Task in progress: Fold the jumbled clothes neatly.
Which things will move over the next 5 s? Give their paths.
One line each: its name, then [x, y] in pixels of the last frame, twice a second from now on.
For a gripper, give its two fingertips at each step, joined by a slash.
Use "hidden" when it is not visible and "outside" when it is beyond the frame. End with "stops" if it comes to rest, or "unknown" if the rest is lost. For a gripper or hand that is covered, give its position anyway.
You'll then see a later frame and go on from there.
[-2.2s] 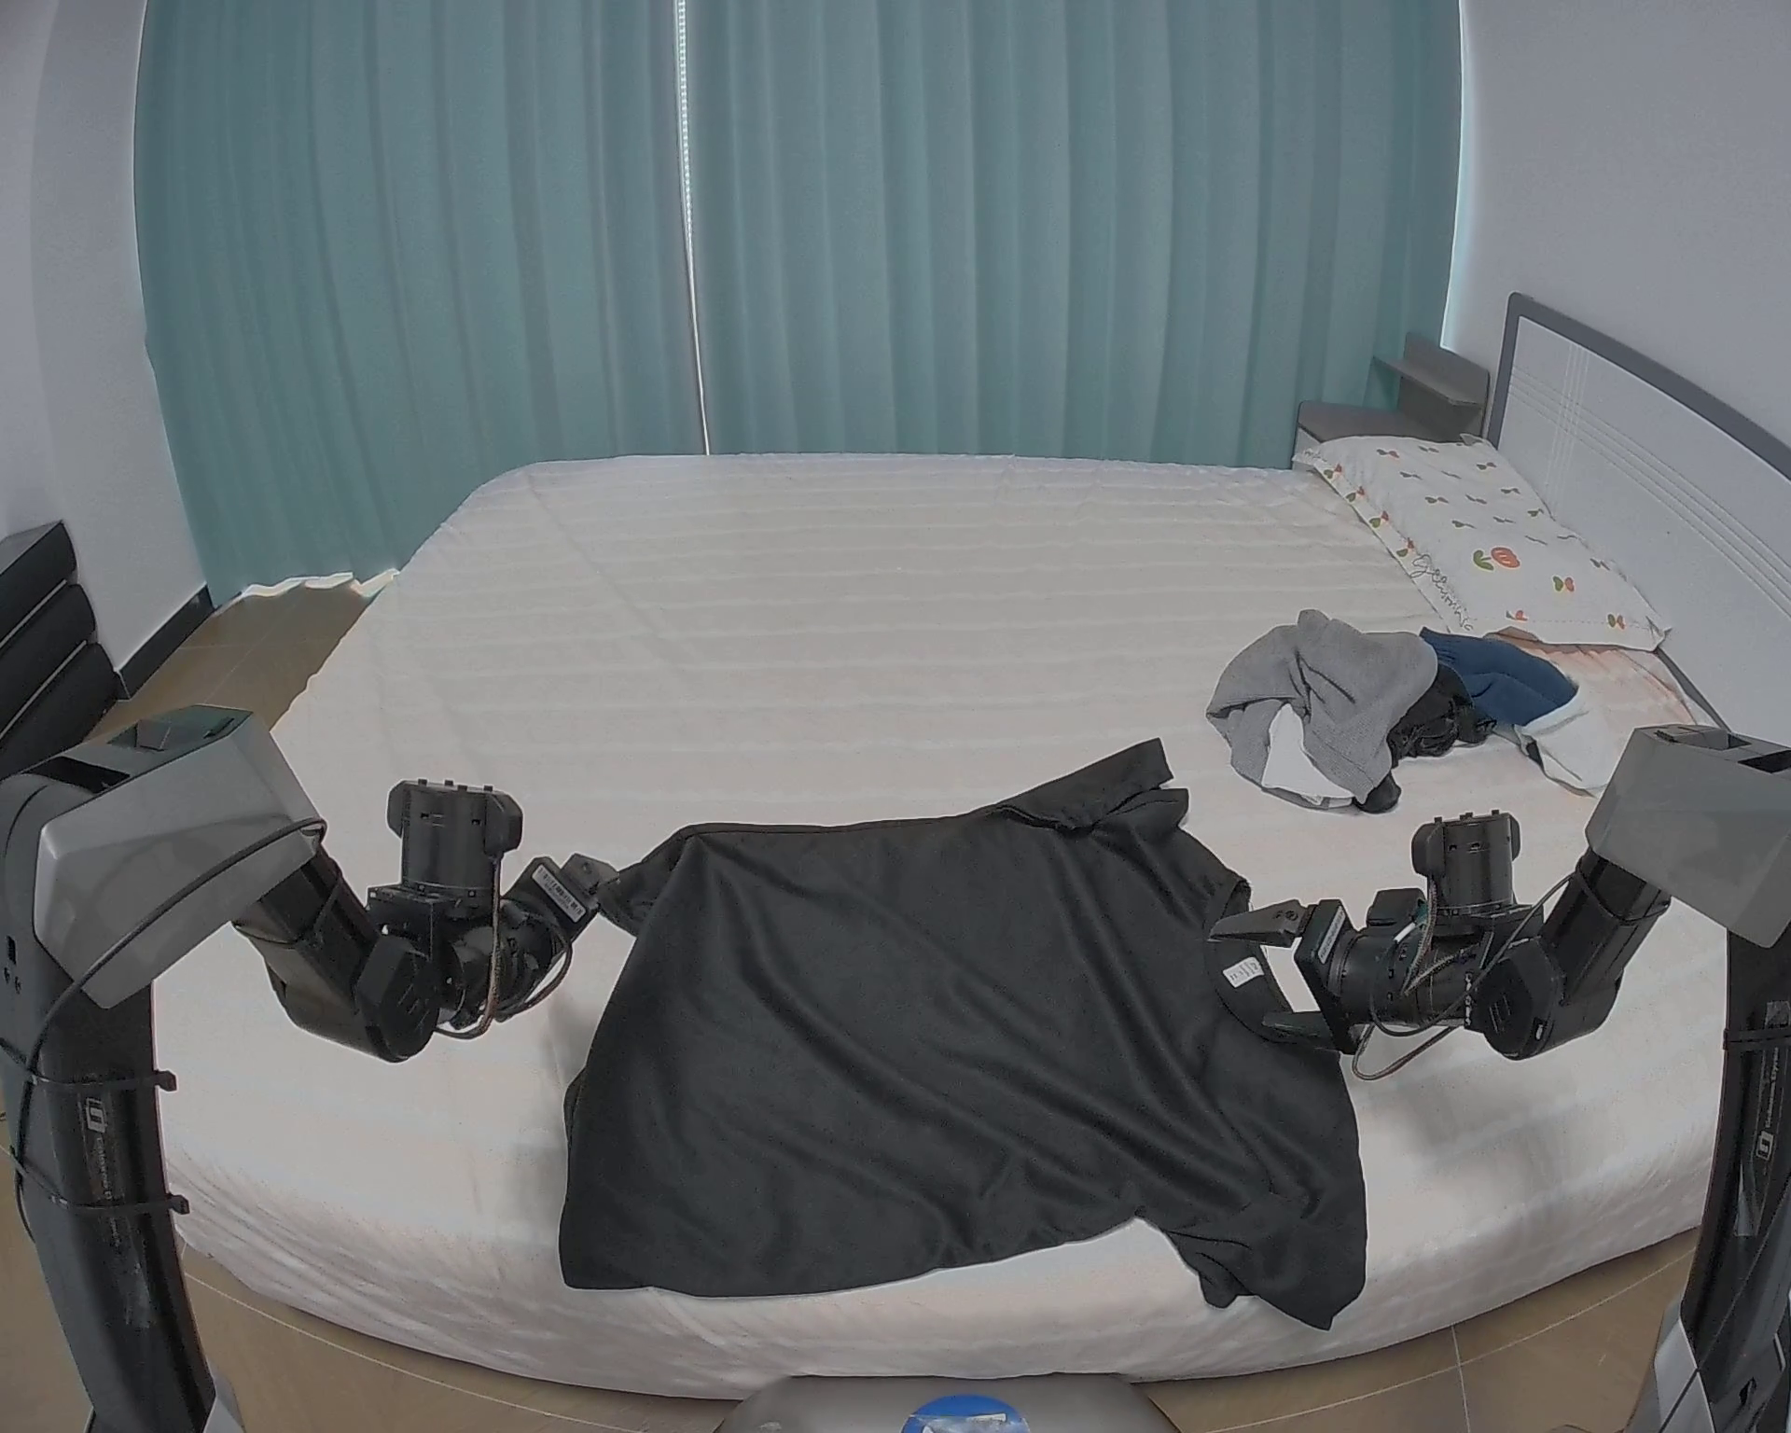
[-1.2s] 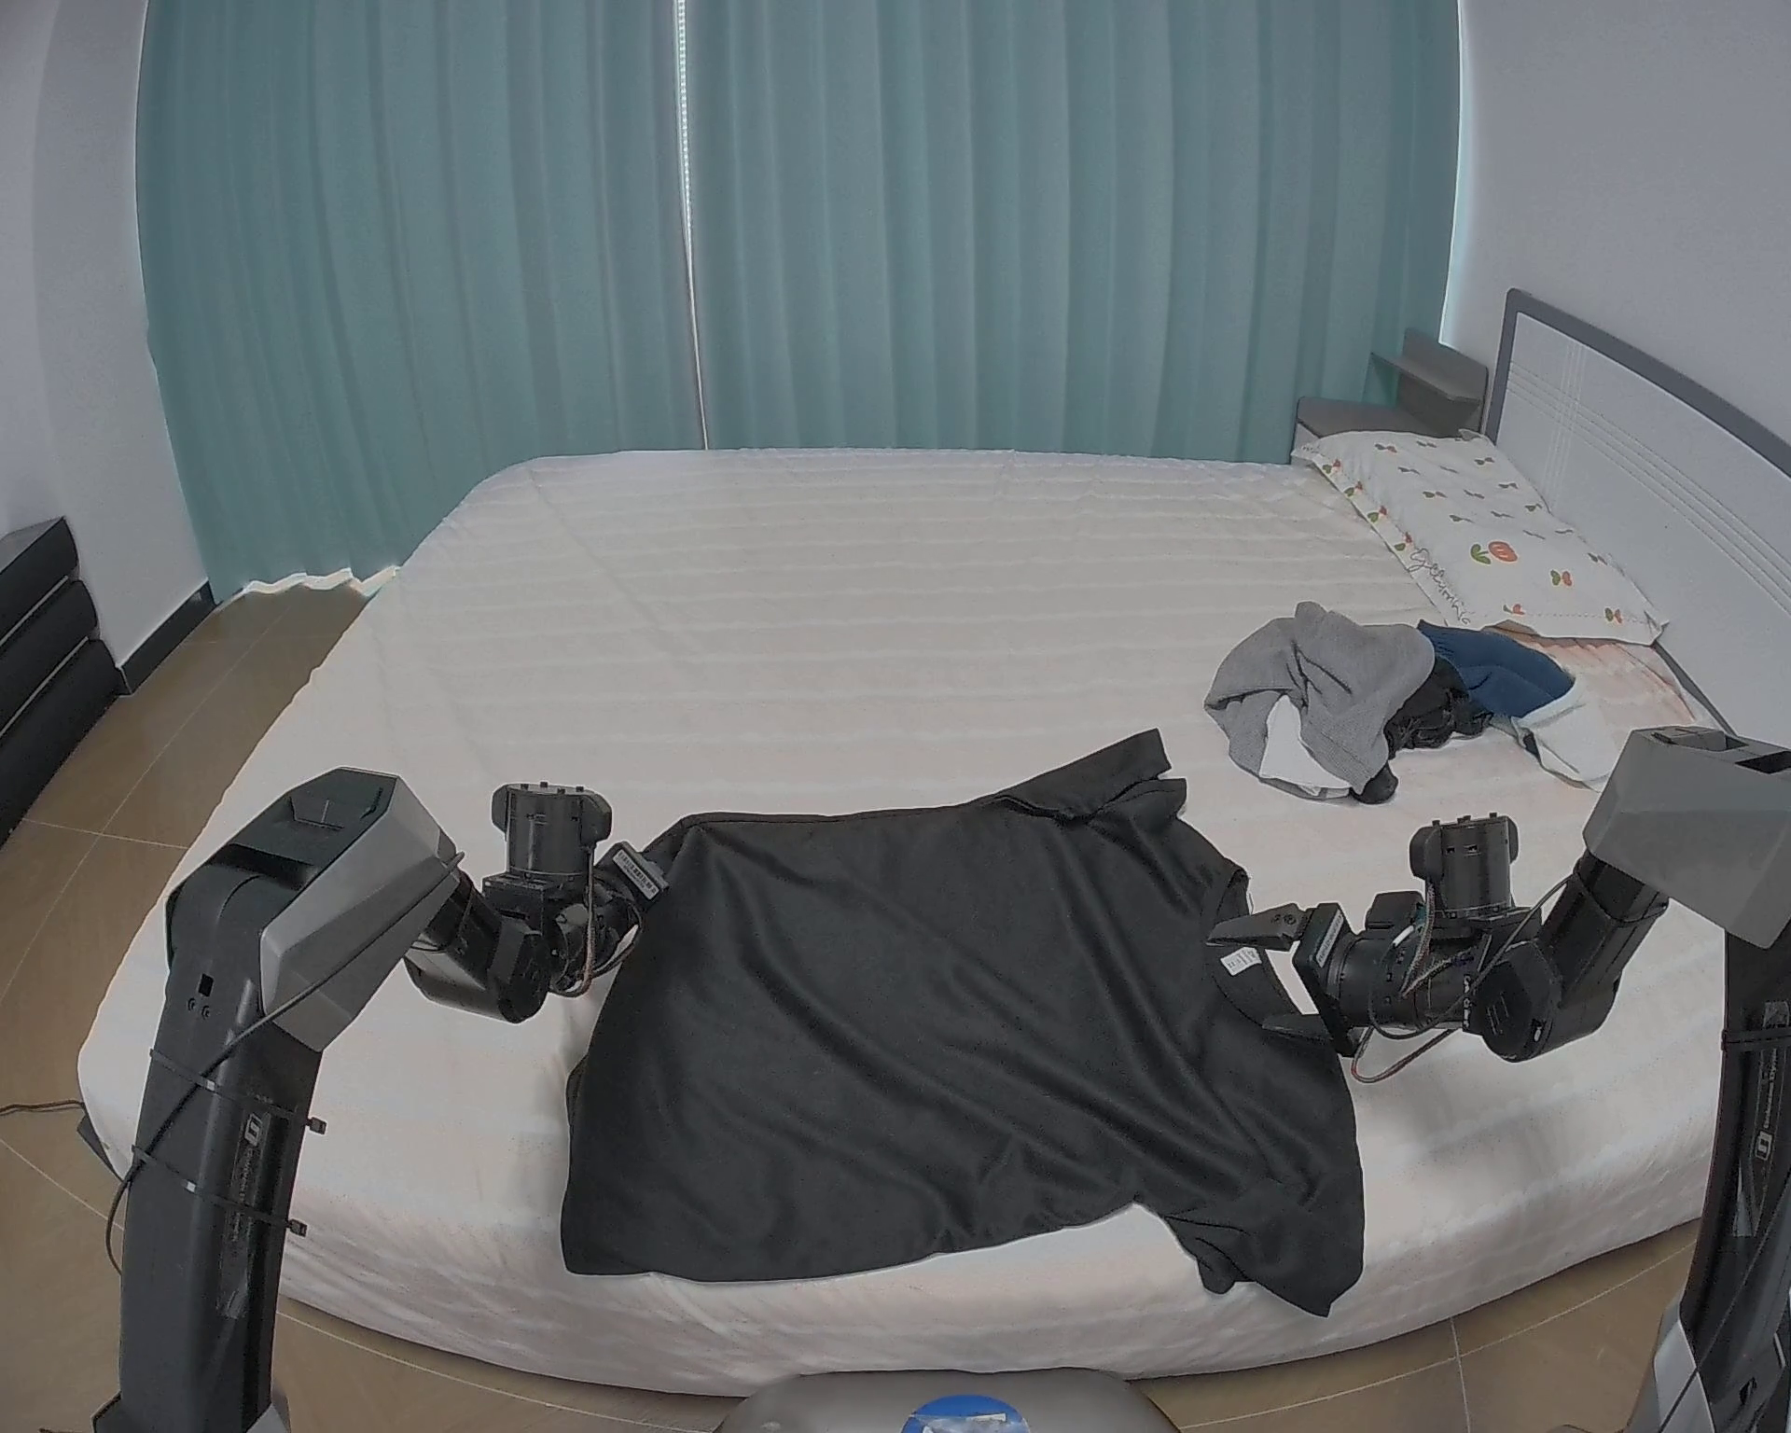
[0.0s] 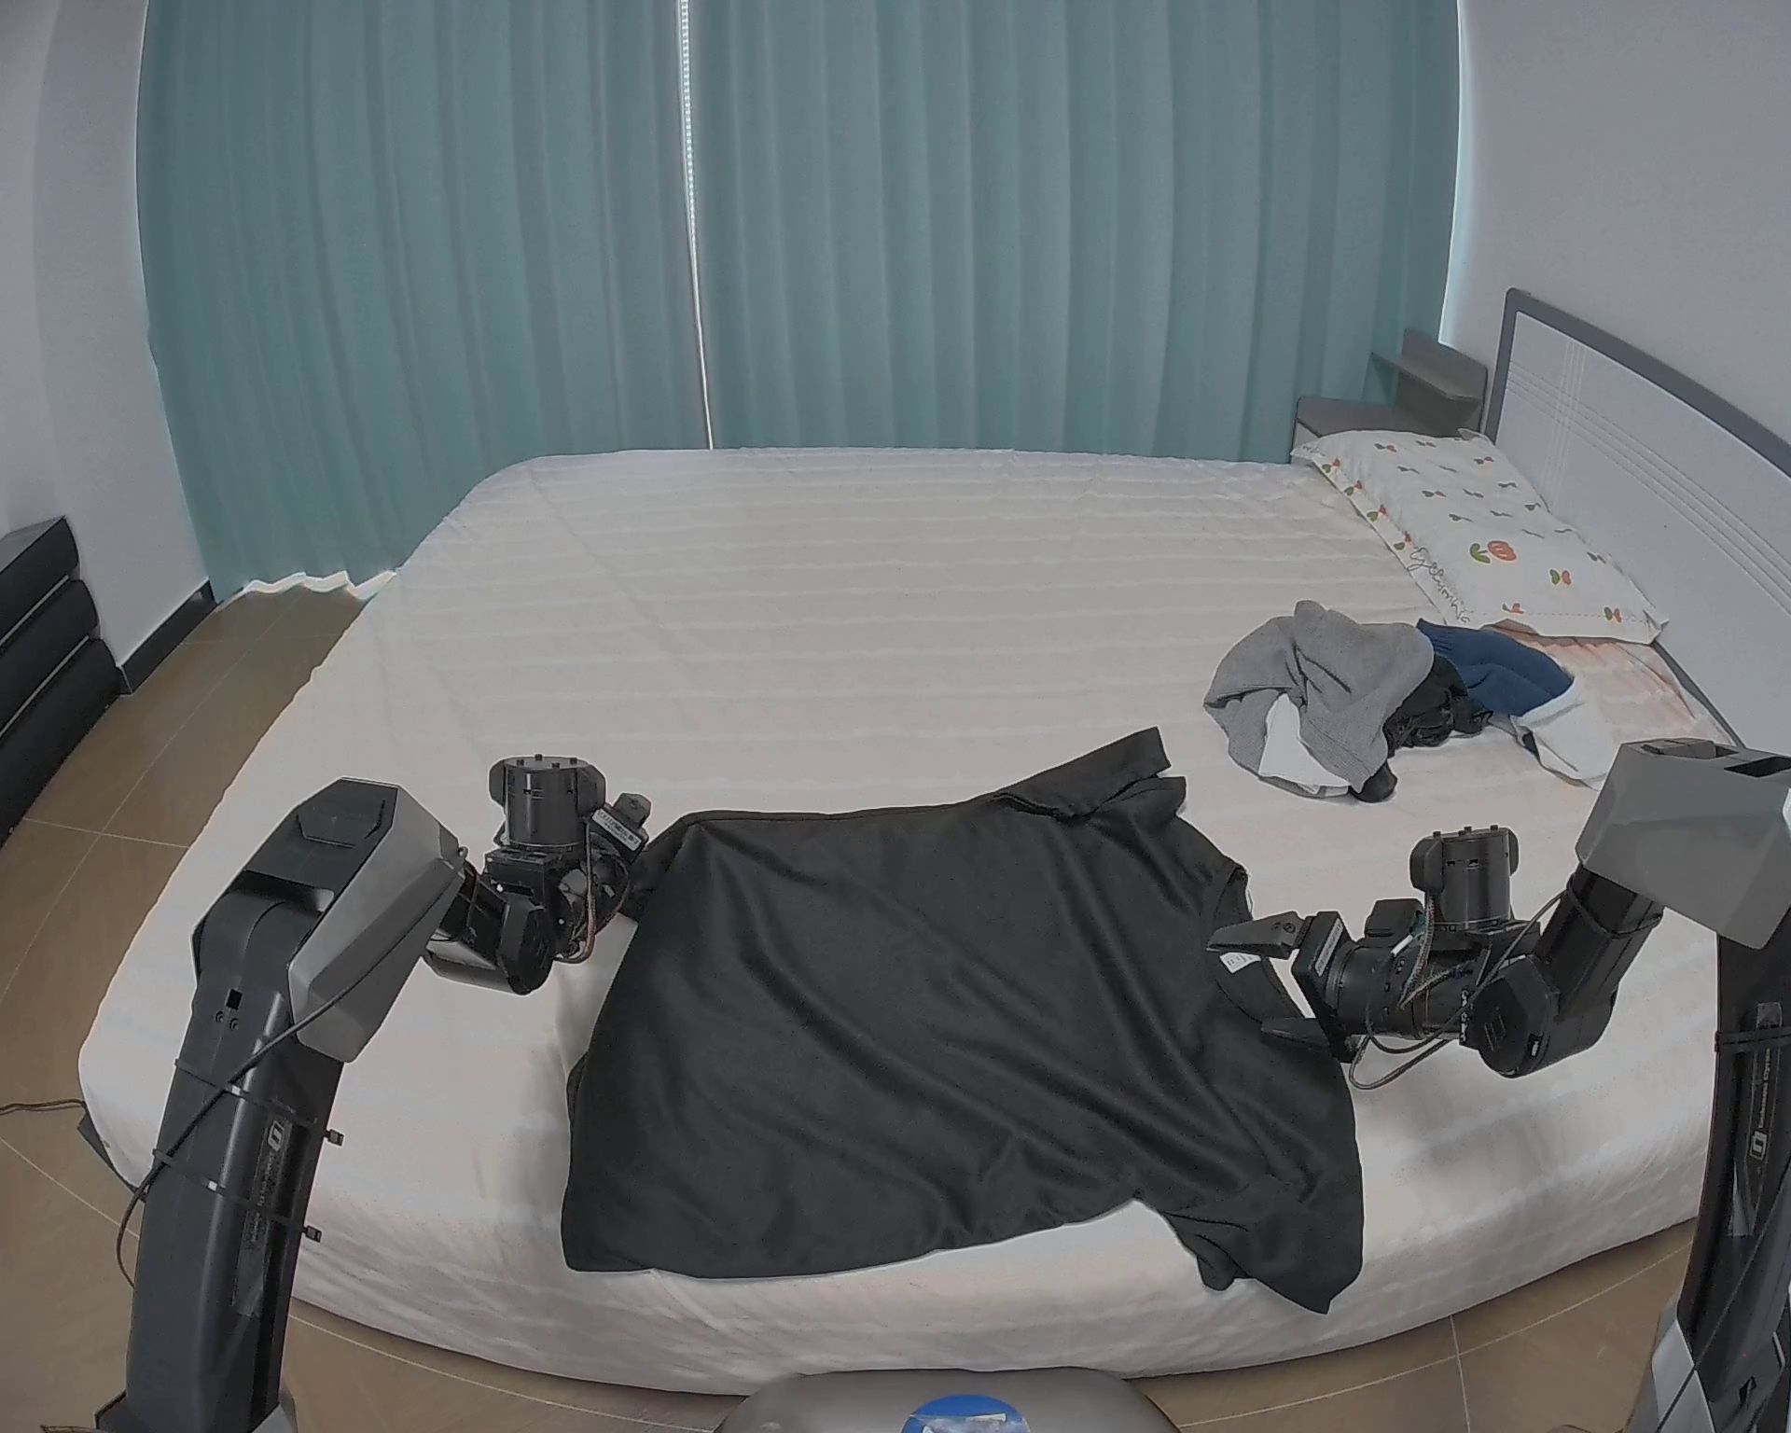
black T-shirt: [968, 1030] [968, 1030] [957, 1023] [953, 1022] [951, 1022] [951, 1022] [951, 1022] [951, 996] [951, 970] [951, 954] [951, 954]
robot's left gripper: [582, 890]/[639, 808] [590, 912]/[644, 841] [596, 800]/[598, 795] [571, 770]/[574, 765] [552, 822]/[597, 736] [529, 870]/[574, 781] [524, 915]/[564, 816] [532, 924]/[575, 825] [527, 985]/[574, 884] [552, 1122]/[634, 1044] [576, 1162]/[679, 1108]
robot's right gripper: [1217, 930]/[1268, 1011] [1217, 931]/[1268, 1012] [1217, 931]/[1268, 1012] [1217, 931]/[1268, 1012] [1216, 932]/[1267, 1012] [1217, 932]/[1268, 1012] [1227, 932]/[1278, 1012] [1246, 927]/[1295, 1008] [1265, 963]/[1318, 1045] [1278, 984]/[1329, 1062] [1270, 1015]/[1323, 1090]

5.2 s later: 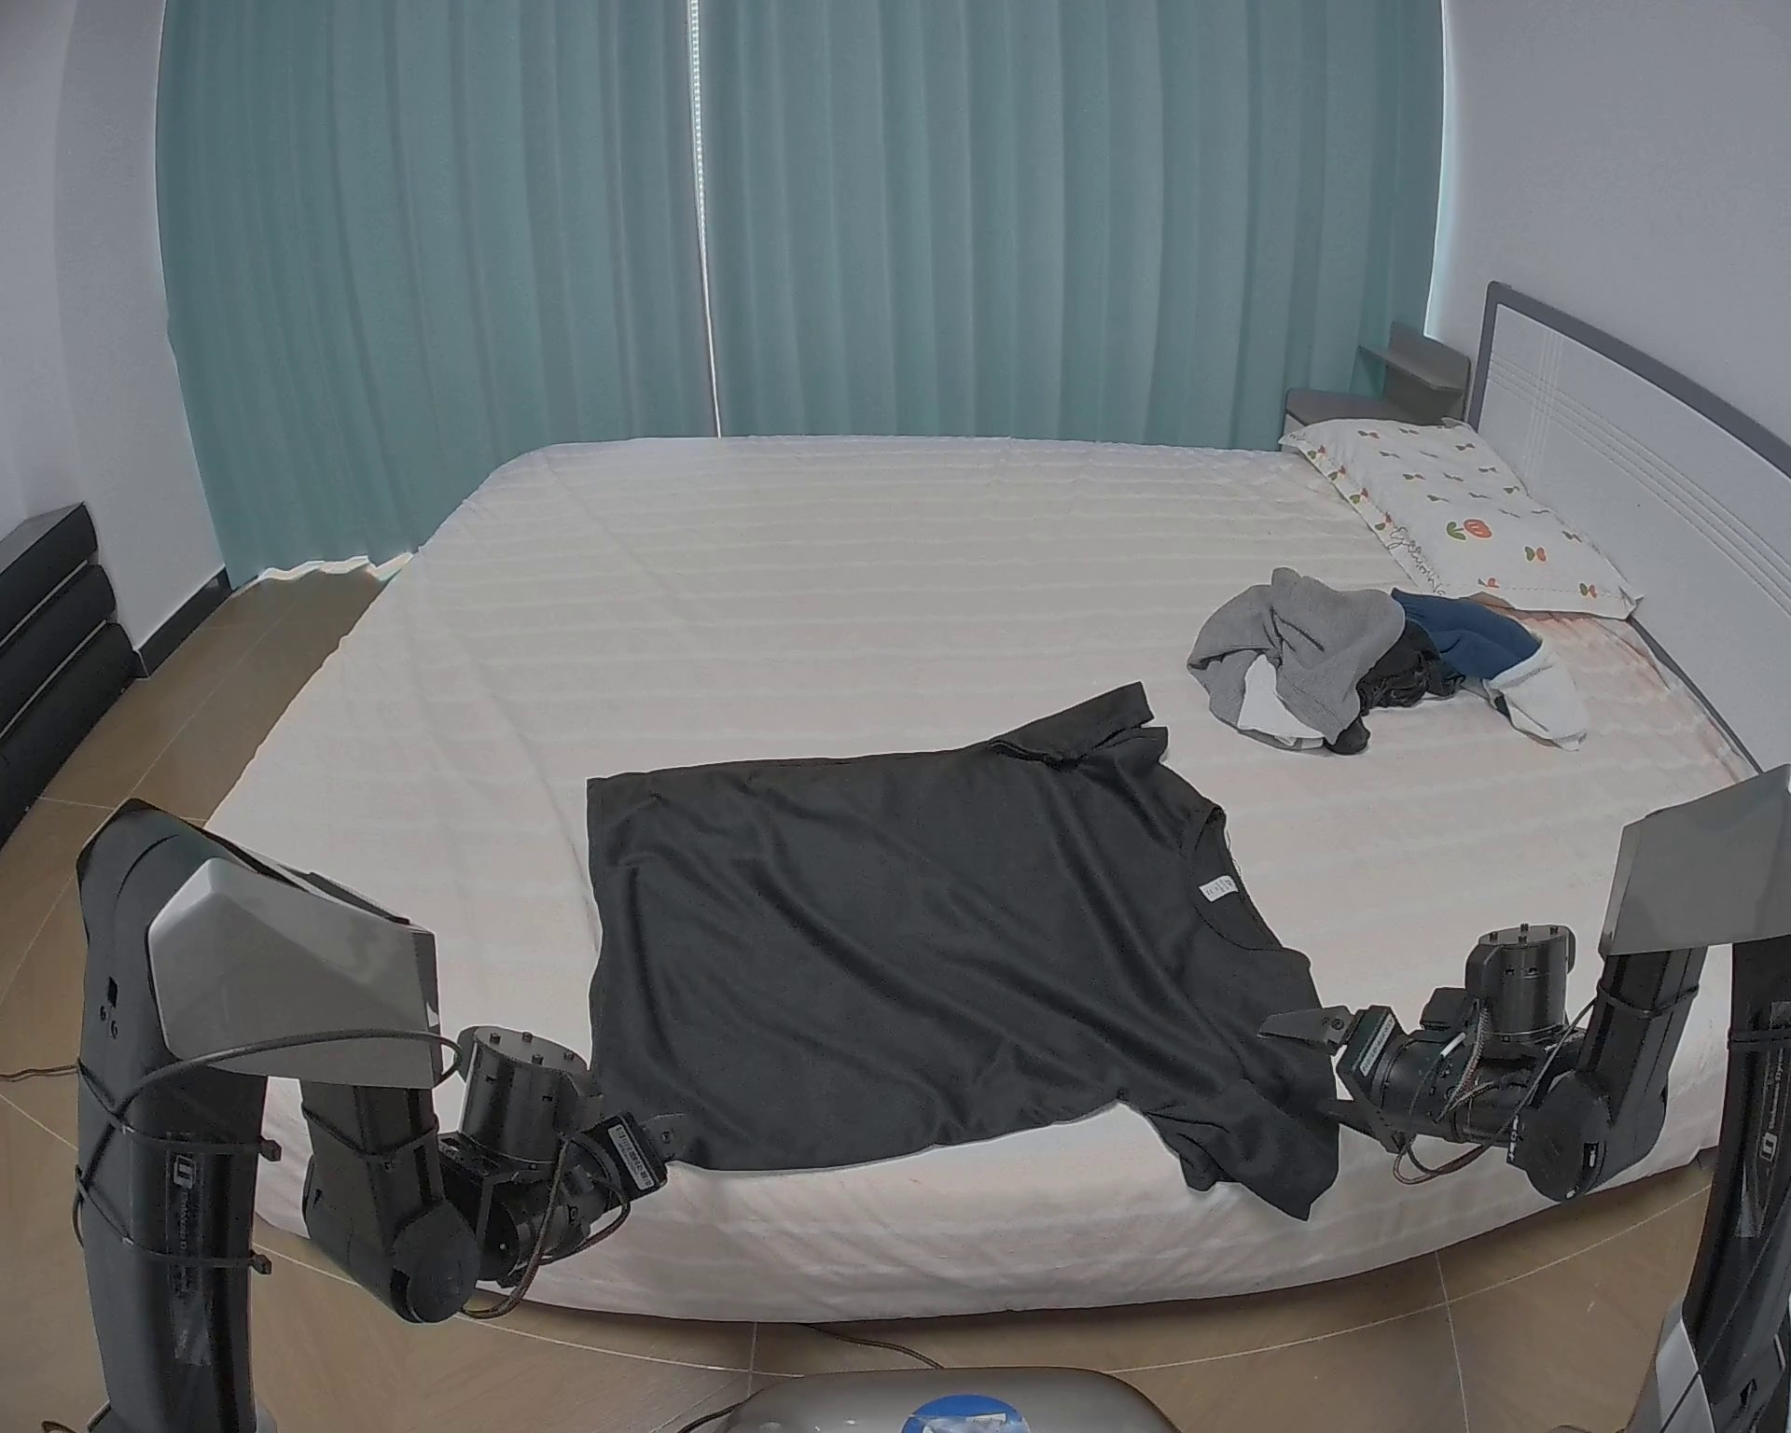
robot's left gripper: [572, 1171]/[679, 1124] [587, 1165]/[682, 1127] [600, 1154]/[606, 1152] [581, 1137]/[596, 1129] [574, 1137]/[680, 1102] [578, 1142]/[672, 1119] [589, 1138]/[595, 1136] [540, 1150]/[546, 1148] [511, 1135]/[517, 1133] [481, 1131]/[487, 1129] [485, 1135]/[491, 1133]
robot's right gripper: [1269, 1016]/[1323, 1091] [1269, 1016]/[1323, 1092] [1264, 1022]/[1319, 1096] [1263, 1025]/[1320, 1098] [1259, 1025]/[1317, 1098] [1259, 1025]/[1317, 1097] [1259, 1028]/[1317, 1100] [1273, 1028]/[1337, 1092] [1278, 1012]/[1341, 1076] [1270, 996]/[1333, 1059] [1292, 996]/[1296, 1000]

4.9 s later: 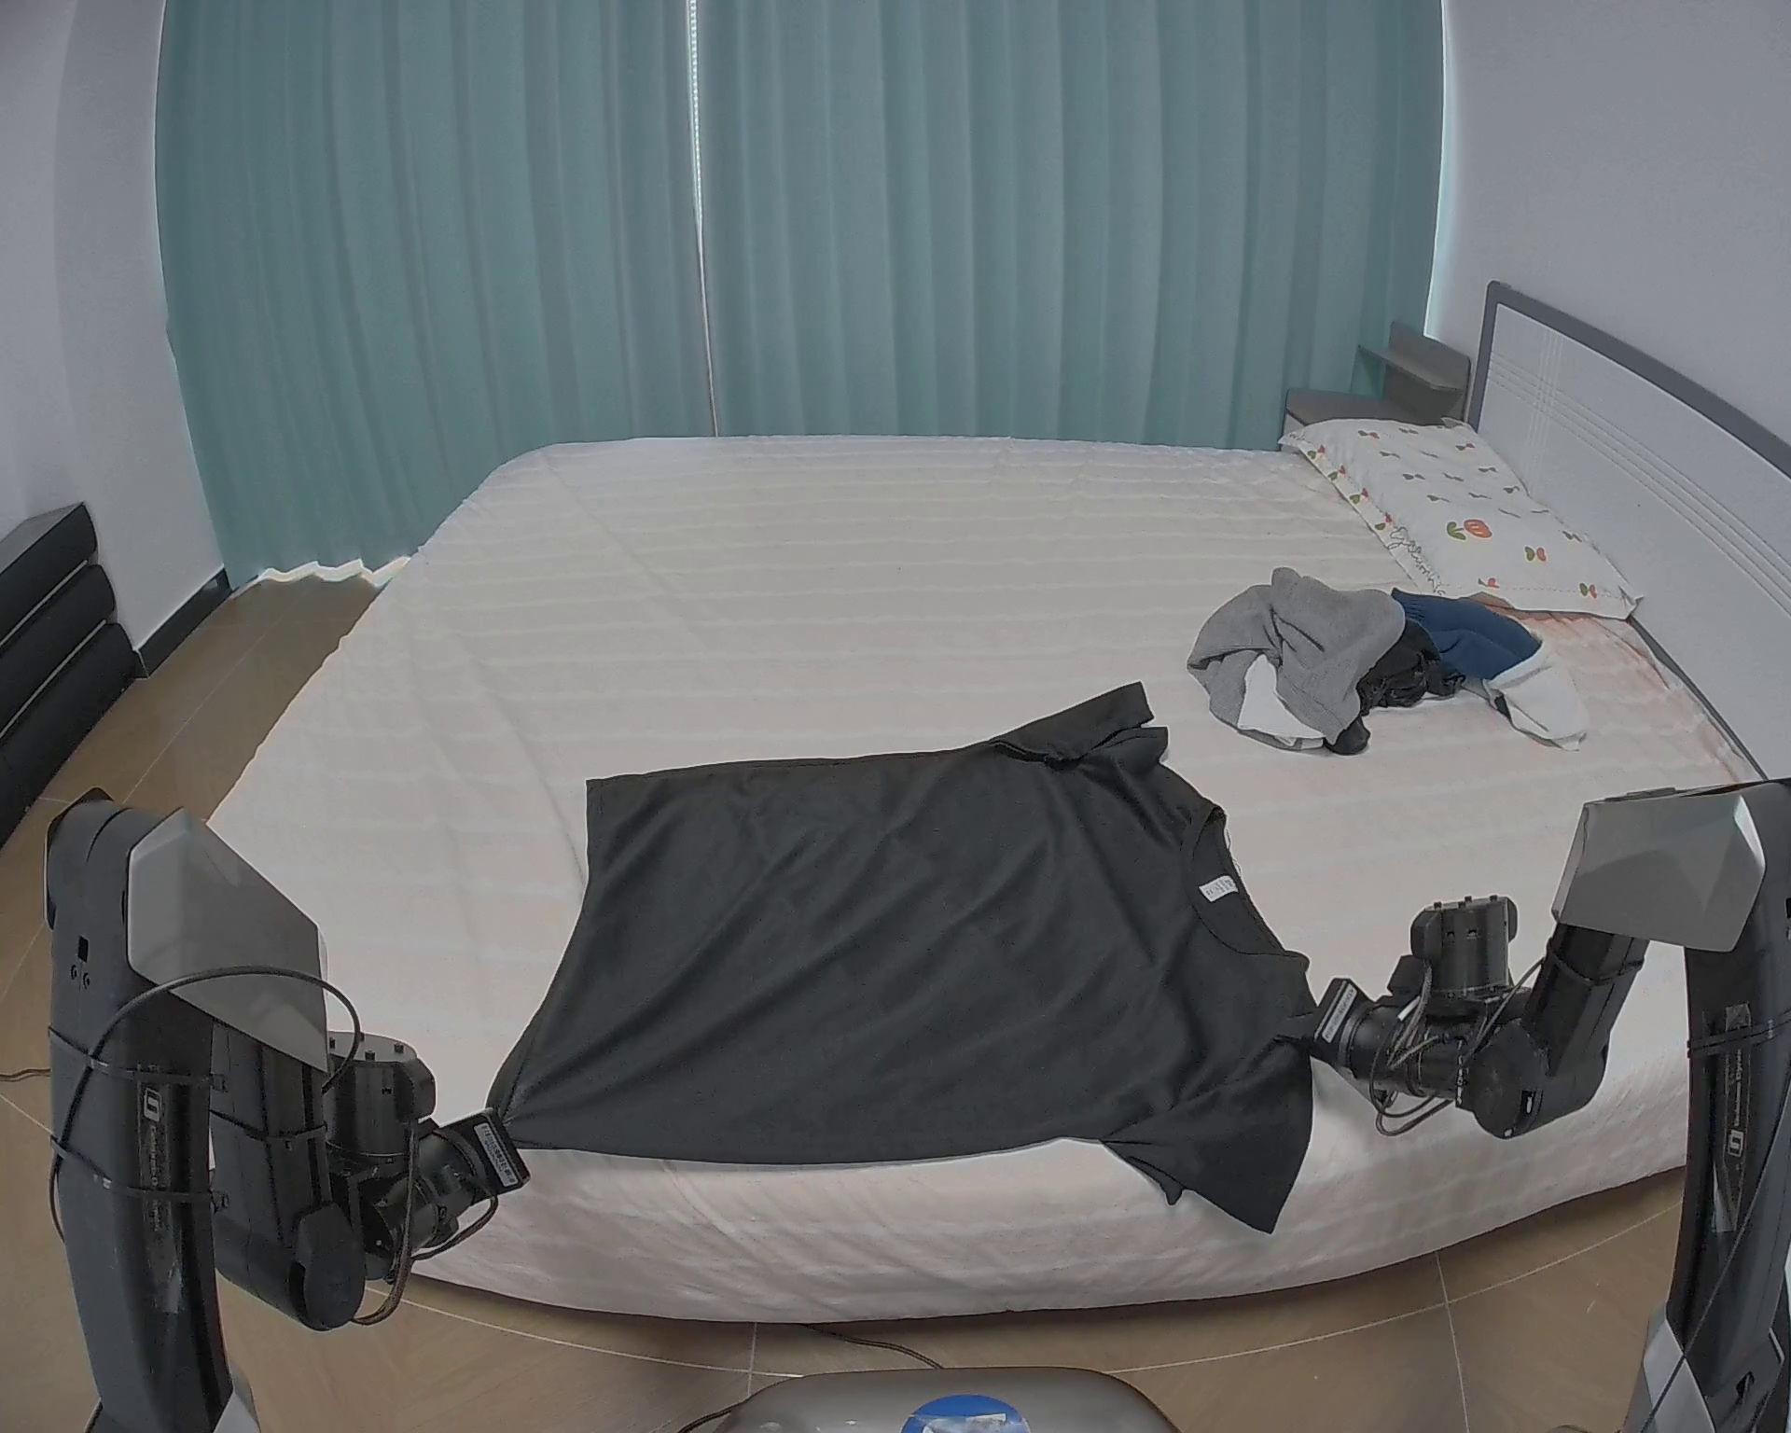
robot's left gripper: [485, 1136]/[491, 1134] [496, 1145]/[502, 1143] [499, 1148]/[505, 1146] [495, 1137]/[500, 1134] [491, 1129]/[497, 1127] [488, 1123]/[494, 1121] [454, 1116]/[460, 1114] [432, 1135]/[438, 1134] [442, 1146]/[448, 1145] [415, 1138]/[524, 1117] [426, 1064]/[518, 1012]
robot's right gripper: [1286, 1019]/[1300, 1032] [1290, 941]/[1294, 945] [1280, 921]/[1338, 988] [1255, 1037]/[1327, 1075] [1239, 1045]/[1306, 1076] [1298, 1077]/[1302, 1079] [1330, 1153]/[1335, 1153] [1326, 1212]/[1332, 1211] [1330, 1197]/[1336, 1197] [1266, 1148]/[1356, 1165] [1248, 1002]/[1312, 1068]

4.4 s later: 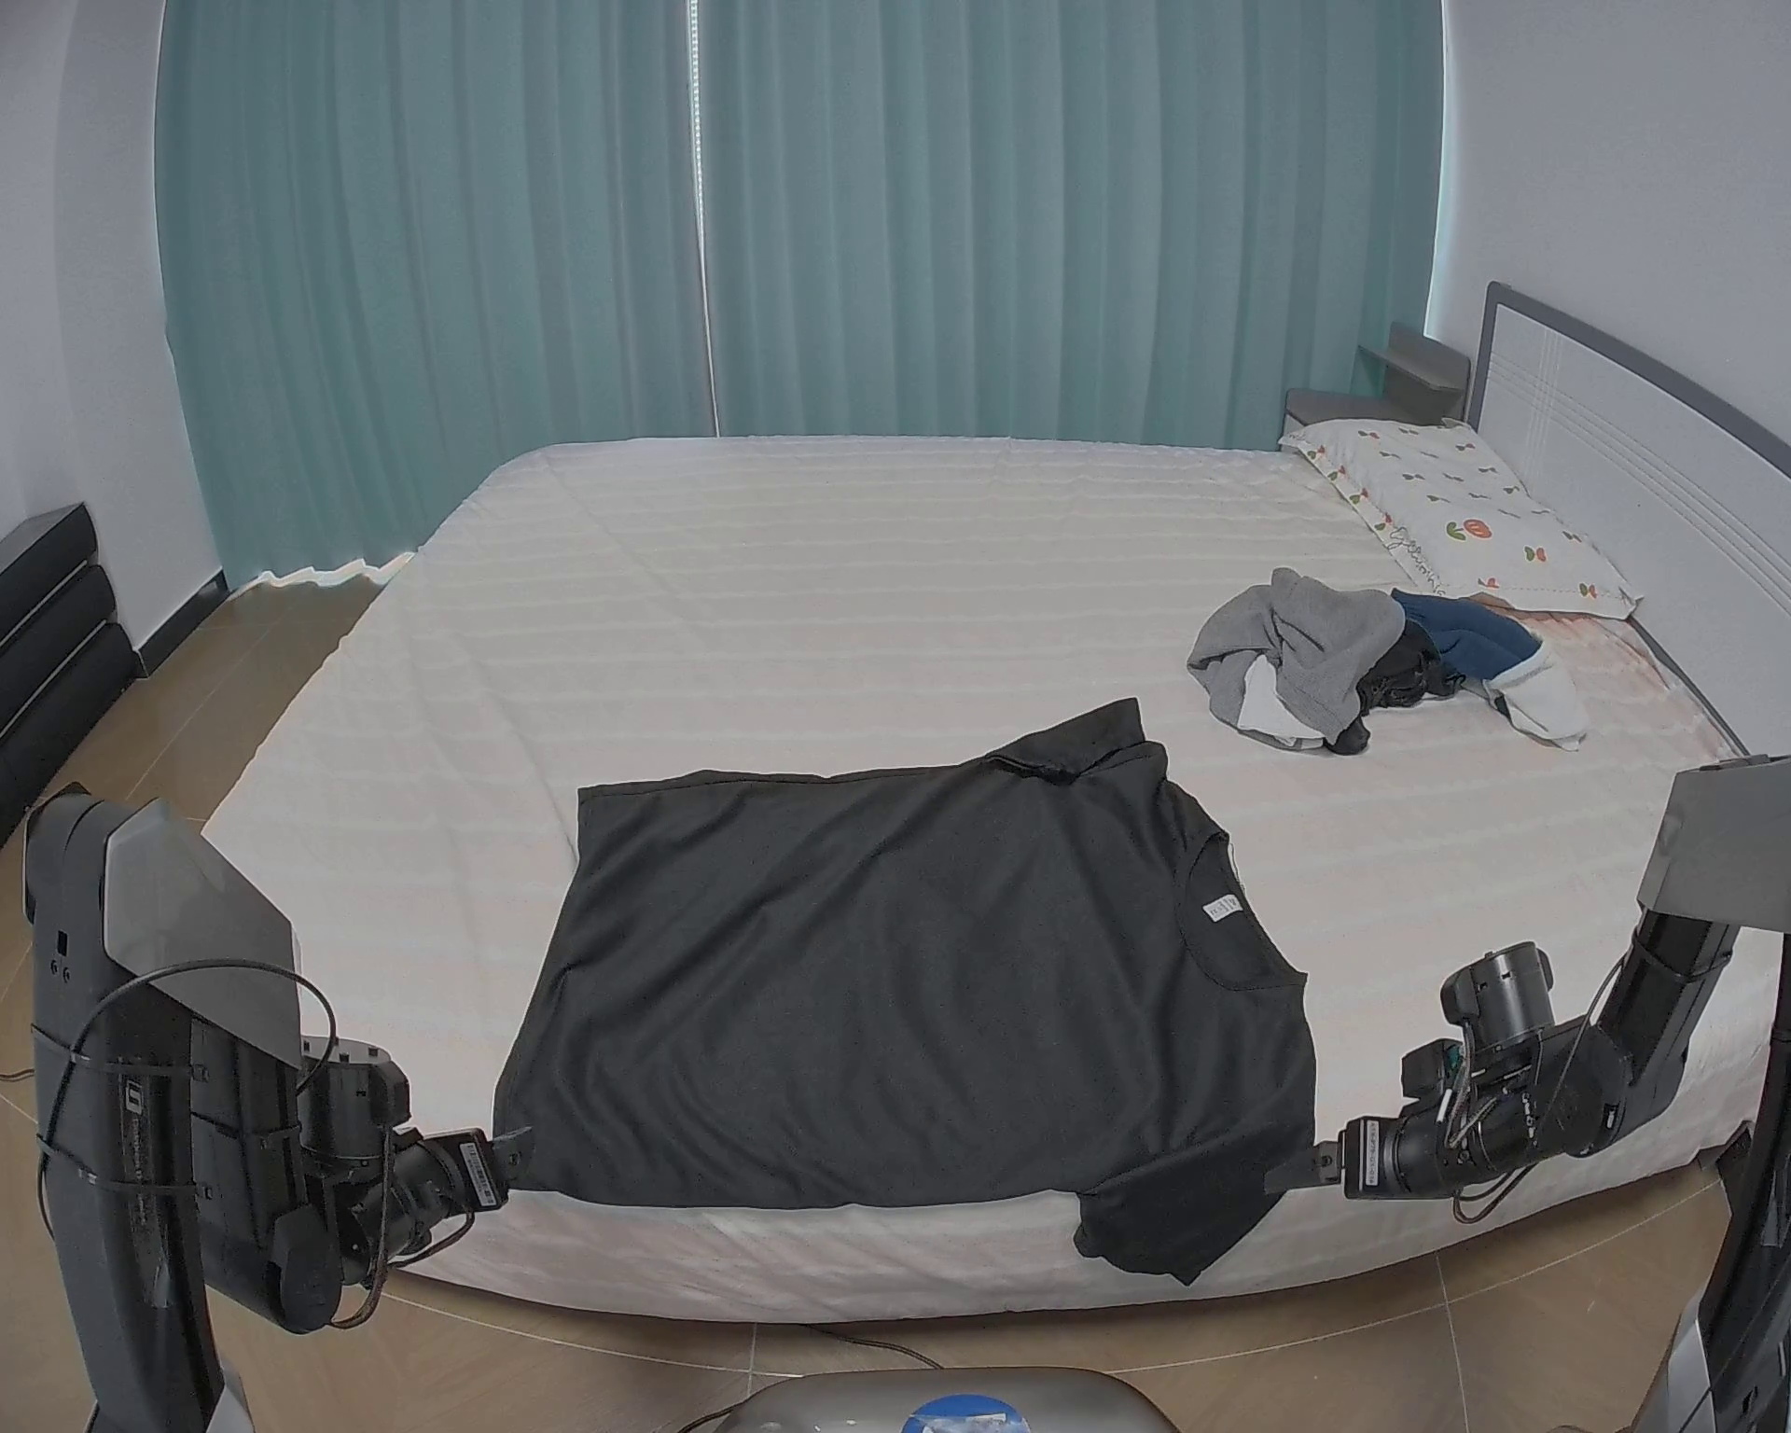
black T-shirt: [929, 994] [934, 995] [946, 996] [955, 1022] [957, 1079] stops
robot's left gripper: [414, 1154]/[524, 1138] [419, 1068]/[513, 1017] [435, 1062]/[521, 1004] [458, 1041]/[531, 967] [473, 992]/[543, 915] [519, 887]/[588, 809] [582, 871]/[649, 799] [579, 897]/[648, 828] [583, 899]/[652, 832] [605, 858]/[609, 853] [577, 814]/[580, 810]
robot's right gripper: [1274, 1171]/[1367, 1175] [1249, 1029]/[1318, 1091] [1240, 1017]/[1302, 1082] [1239, 1021]/[1302, 1087] stops

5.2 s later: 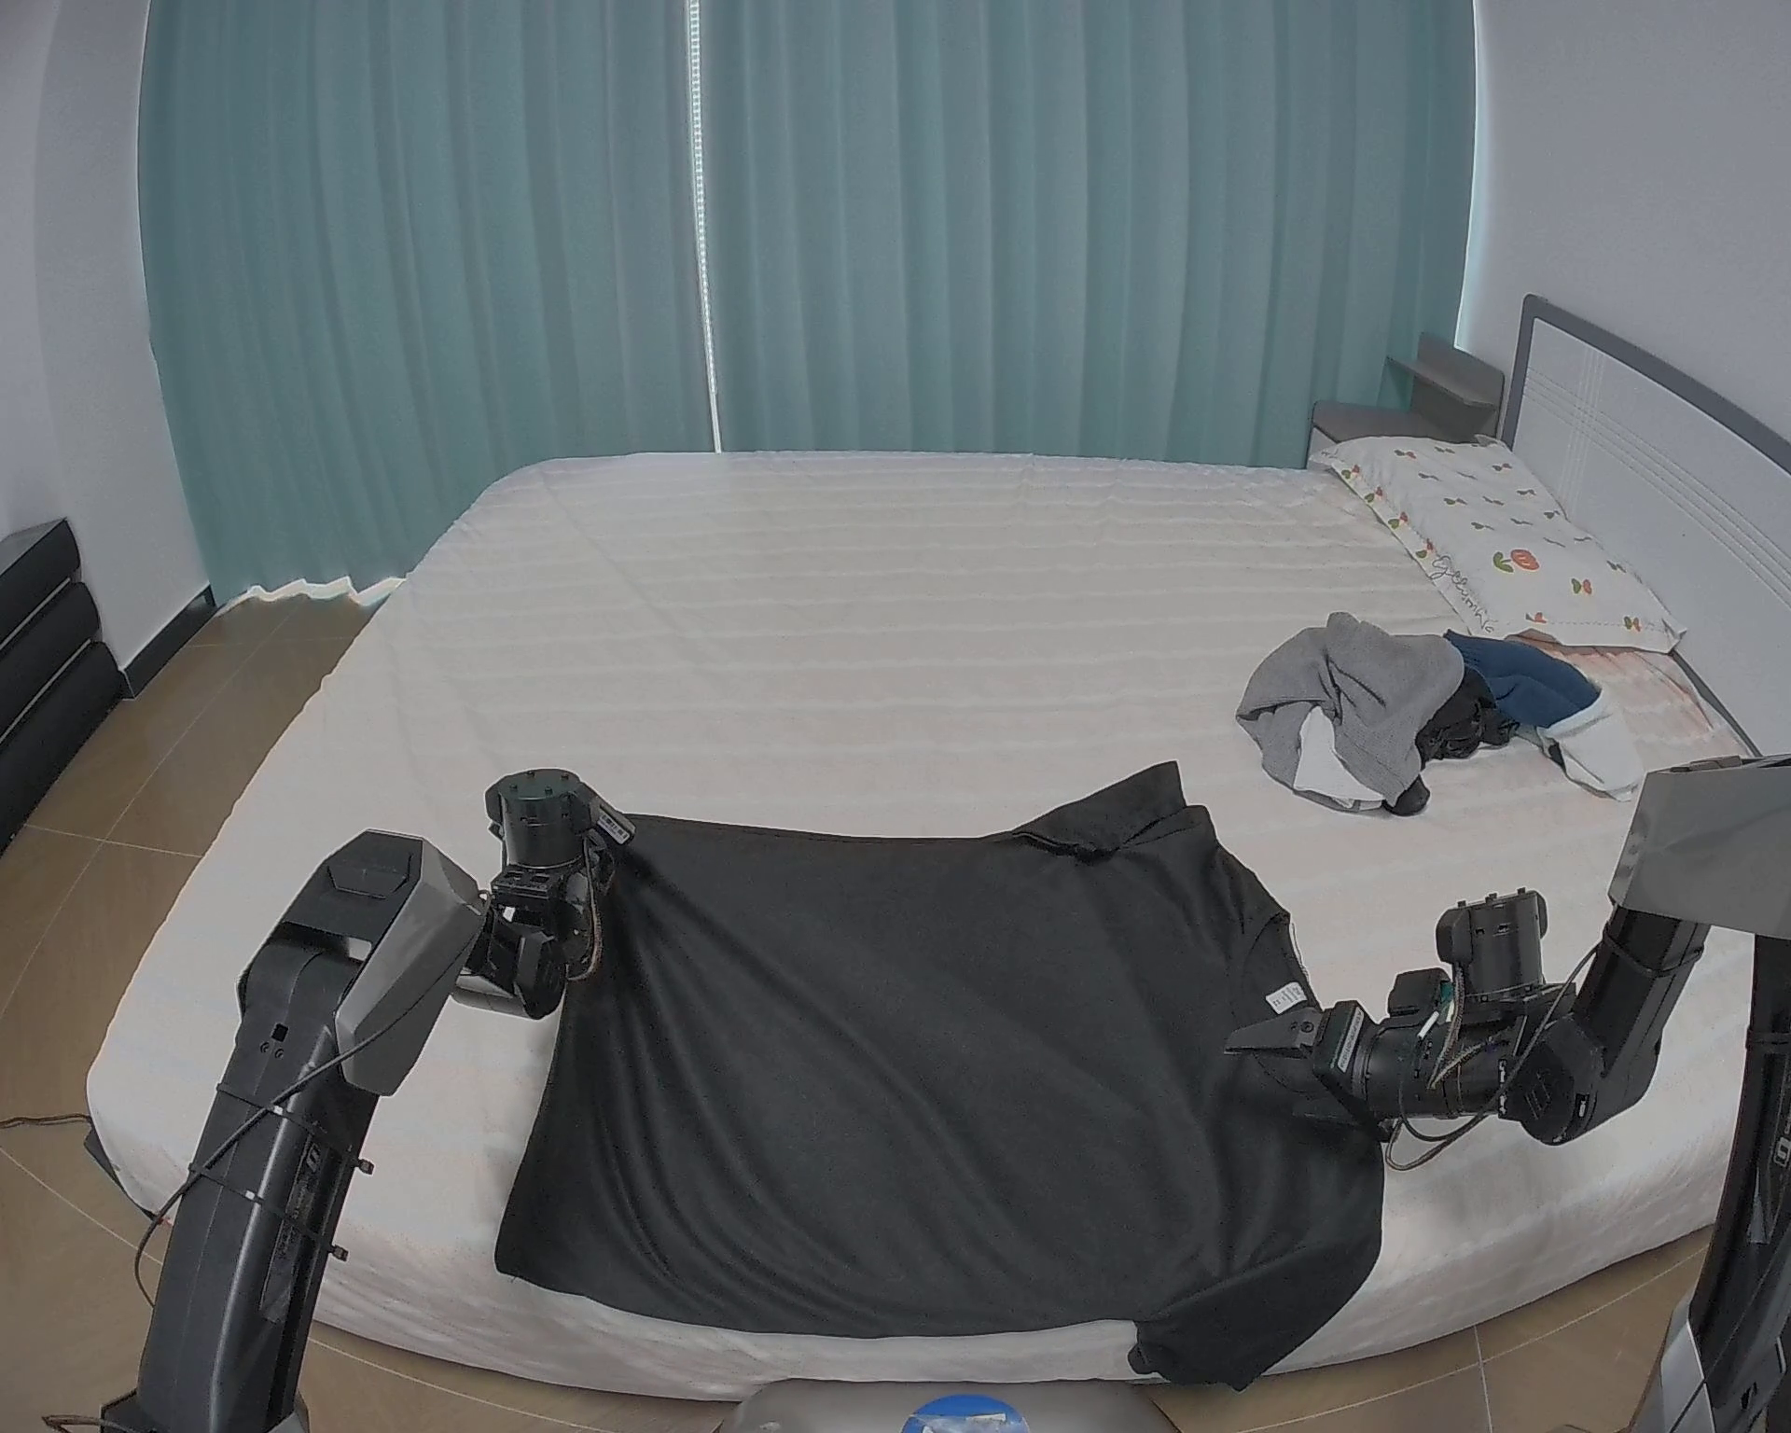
robot's left gripper: [575, 820]/[579, 816] [557, 851]/[587, 822] [527, 896]/[592, 821] [494, 866]/[552, 778] [502, 976]/[553, 883] [520, 1011]/[573, 920] [521, 1014]/[574, 923] stops
robot's right gripper: [1234, 1031]/[1298, 1095] [1234, 1032]/[1298, 1096] [1237, 969]/[1297, 1042] [1159, 775]/[1229, 856] [1082, 748]/[1163, 816] [1085, 812]/[1162, 872] [1154, 777]/[1226, 839] [1208, 788]/[1279, 846] [1251, 832]/[1256, 835] [1273, 835]/[1277, 838] [1258, 854]/[1330, 915]

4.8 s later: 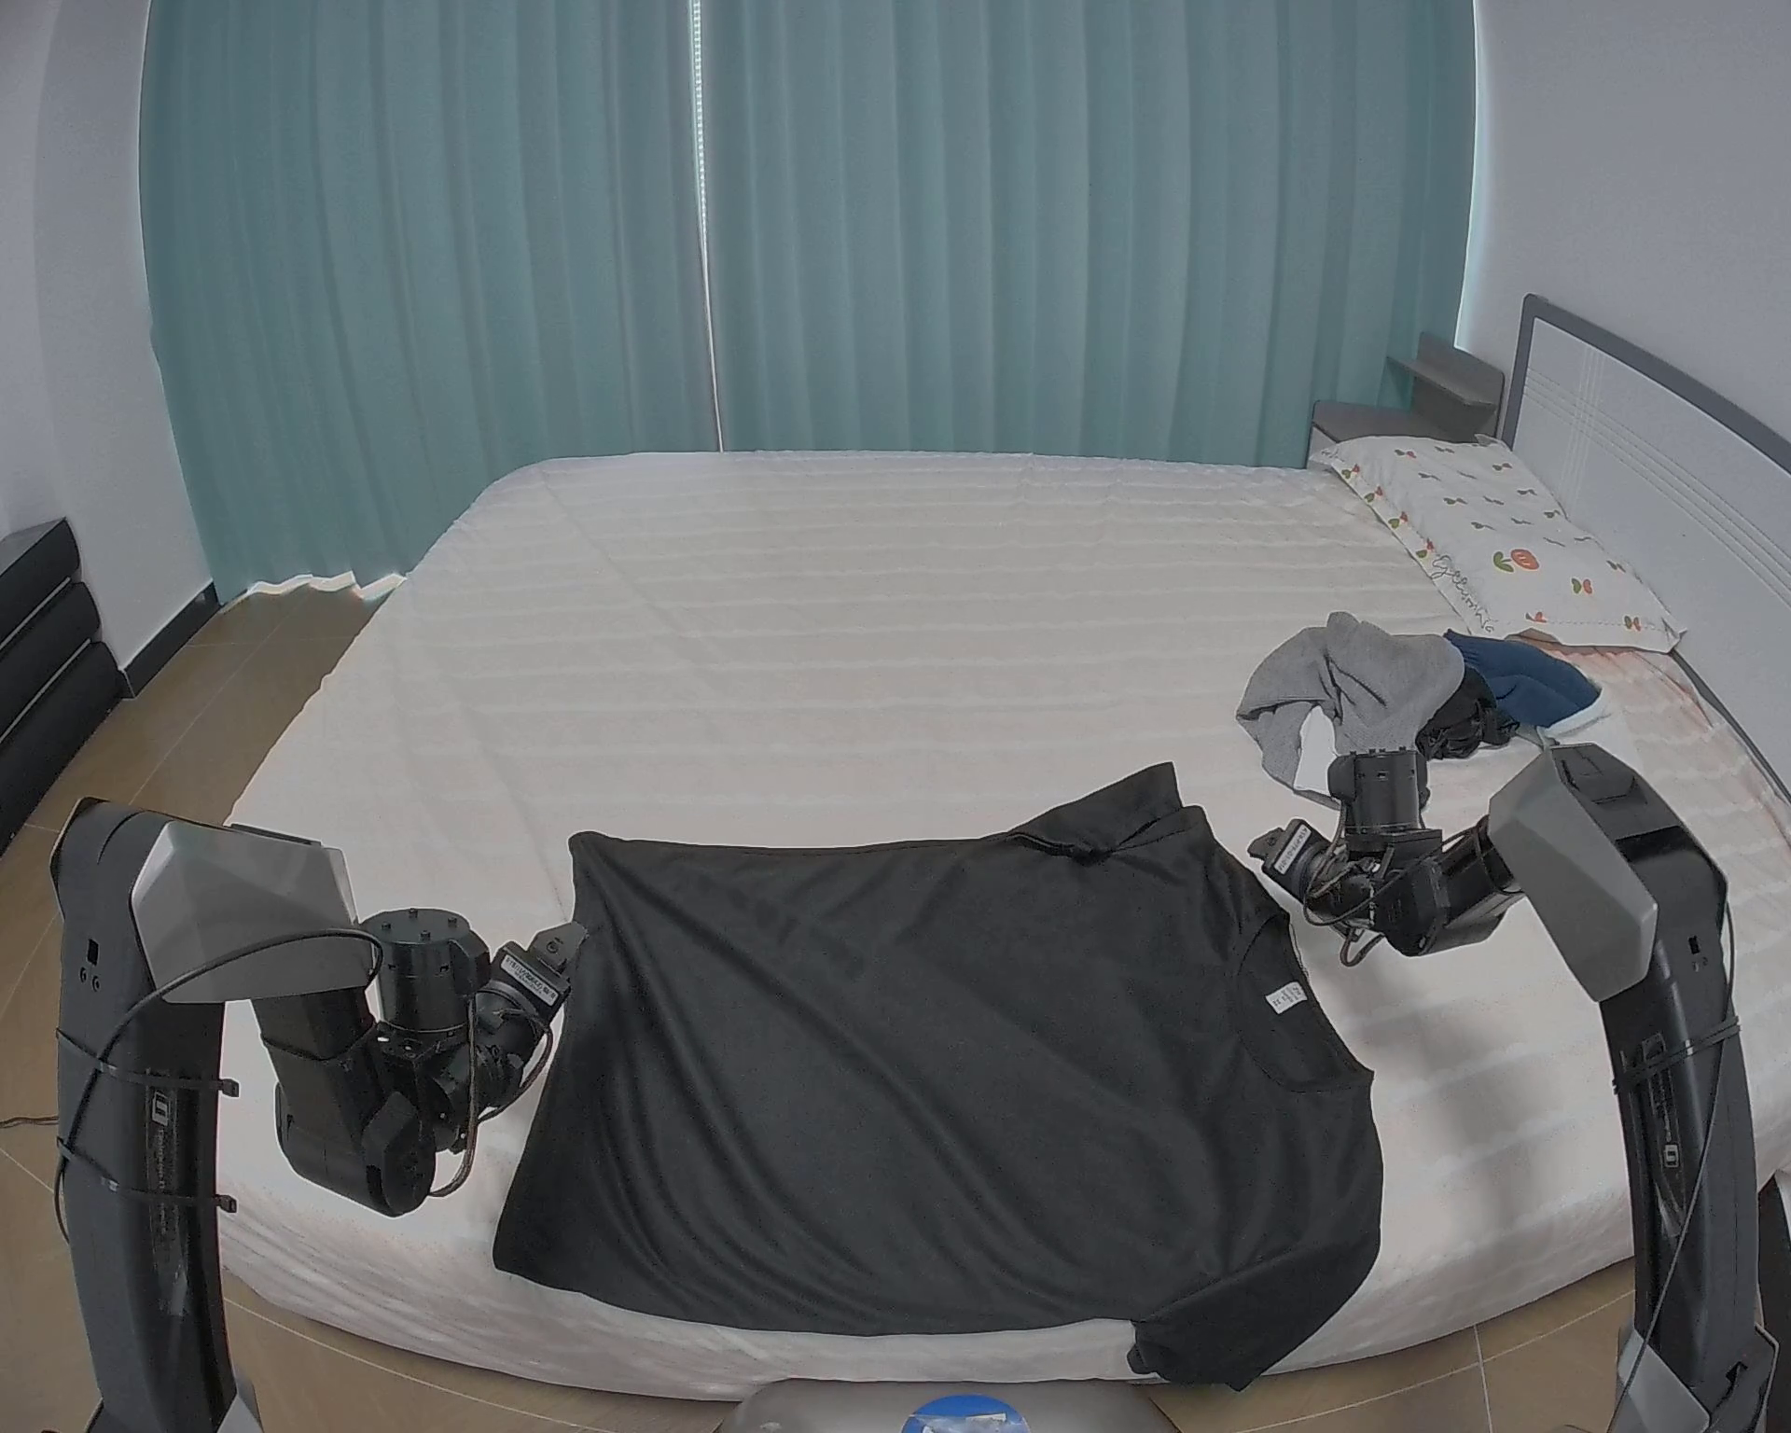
black T-shirt: [954, 1080] [954, 1066] [954, 1056] stops
robot's left gripper: [523, 1024]/[578, 934] [516, 1045]/[575, 959] [505, 1122]/[595, 1069] [480, 1174]/[582, 1154] [503, 1210]/[611, 1204] [504, 1214]/[615, 1214] [531, 1219]/[561, 1218] [530, 1225]/[537, 1224] [535, 1207]/[541, 1206] [534, 1201]/[540, 1200] [532, 1194]/[538, 1192]
robot's right gripper: [1259, 839]/[1316, 886] [1276, 894]/[1344, 960] [1288, 978]/[1337, 1044] [1281, 1017]/[1330, 1083] [1279, 1018]/[1328, 1084] [1282, 1013]/[1331, 1080] [1283, 1013]/[1331, 1080] [1291, 1030]/[1343, 1093] [1324, 1063]/[1387, 1113] [1315, 1065]/[1382, 1106] [1303, 1078]/[1372, 1109]

